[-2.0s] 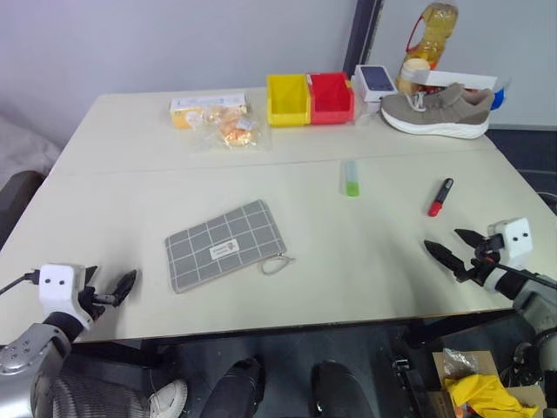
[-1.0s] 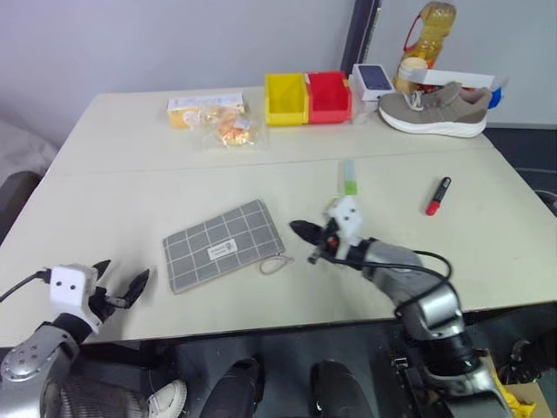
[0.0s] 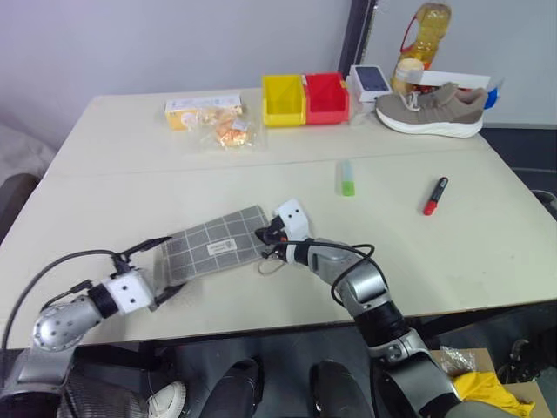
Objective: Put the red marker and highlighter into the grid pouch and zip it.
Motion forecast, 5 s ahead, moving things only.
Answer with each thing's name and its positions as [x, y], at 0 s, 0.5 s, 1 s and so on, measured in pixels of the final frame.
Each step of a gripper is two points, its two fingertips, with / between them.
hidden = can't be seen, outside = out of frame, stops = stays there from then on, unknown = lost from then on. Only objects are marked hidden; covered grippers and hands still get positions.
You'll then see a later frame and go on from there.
gray grid pouch: [218, 245] [219, 242] [225, 225] [242, 202] [258, 197] [265, 199] [271, 201] [273, 199] [263, 195] [254, 191] [258, 193]
left gripper: [172, 237]/[186, 283] [198, 245]/[202, 272] [205, 239]/[202, 248] [221, 215]/[222, 221] [236, 211]/[237, 217] [242, 211]/[243, 217] [249, 211]/[250, 217] [252, 209]/[253, 215] [245, 207]/[248, 212] stops
right gripper: [254, 232]/[257, 229] [256, 229]/[258, 226] [280, 215]/[293, 208] [304, 200]/[332, 188] [294, 203]/[312, 195] [285, 207]/[288, 205] [253, 225]/[256, 223] [242, 231]/[245, 229] [285, 213]/[291, 210] [328, 195]/[337, 192] [342, 190]/[351, 185]

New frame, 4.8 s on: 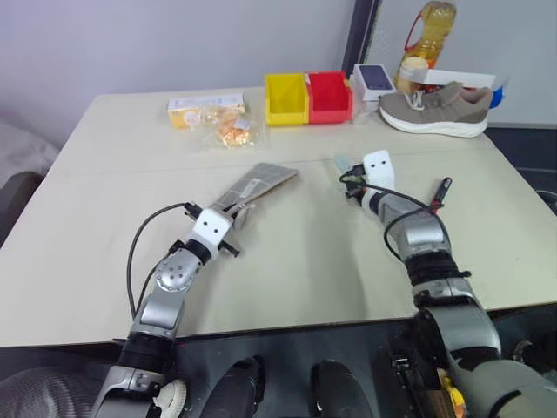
gray grid pouch: [252, 190] [267, 198] [283, 205] [296, 214] [288, 203] [281, 194] [281, 192] [276, 189] [285, 193] [294, 197] [301, 210]
green highlighter: [347, 172] [338, 189] [328, 206] [319, 226] [306, 209] [296, 195] [296, 192] [290, 189] [297, 191] [305, 194] hidden
black marker with red cap: [440, 197] [440, 197] [440, 197] [440, 197] [440, 197] [440, 197] [446, 196] [377, 178] [353, 191] [329, 205] [315, 215]
left gripper: [237, 203]/[241, 207] [250, 210]/[253, 215] [263, 217]/[264, 223] [276, 226]/[275, 233] [270, 216]/[271, 222] [266, 208]/[268, 213] [264, 207]/[267, 212] [259, 203]/[262, 208] [265, 206]/[268, 212] [272, 209]/[274, 215] [281, 219]/[282, 225]
right gripper: [346, 184]/[355, 180] [337, 200]/[346, 193] [329, 217]/[336, 205] [321, 235]/[327, 219] [361, 218]/[382, 205] [404, 205]/[435, 196] [437, 206]/[448, 204] [383, 189]/[392, 182] [360, 201]/[366, 193] [336, 214]/[341, 203] [315, 221]/[318, 212]

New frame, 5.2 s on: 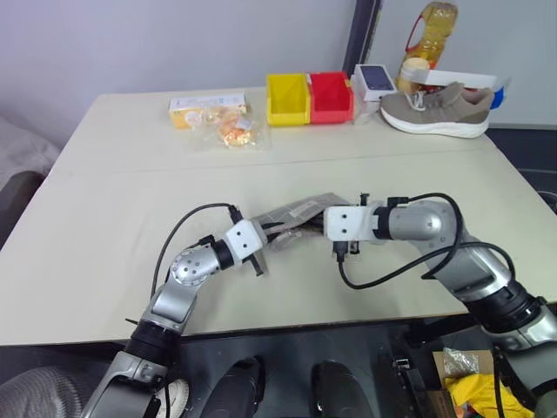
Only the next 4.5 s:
gray grid pouch: [302, 215] [301, 197] [319, 184] [321, 181] [314, 179] [309, 182] [312, 185] [312, 185] [312, 186] [308, 189]
green highlighter: hidden [318, 191] hidden hidden hidden [326, 176] [327, 181] hidden [327, 182] hidden
black marker with red cap: [309, 220] [305, 197] hidden hidden hidden [313, 180] [313, 185] [313, 185] [312, 185] hidden
left gripper: [285, 223]/[284, 230] [270, 201]/[272, 206] [285, 192]/[288, 196] [290, 191]/[293, 194] [288, 189]/[290, 192] [280, 191]/[282, 194] [281, 193]/[284, 195] [283, 193]/[285, 196] [281, 194]/[284, 197] [278, 194]/[280, 197]
right gripper: [305, 225]/[306, 216] [335, 206]/[354, 166] [293, 206]/[319, 186] [292, 201]/[300, 195] [330, 190]/[333, 187] [344, 187]/[355, 183] [295, 201]/[312, 196] [293, 198]/[297, 195] [329, 194]/[332, 192] [381, 188]/[385, 185]

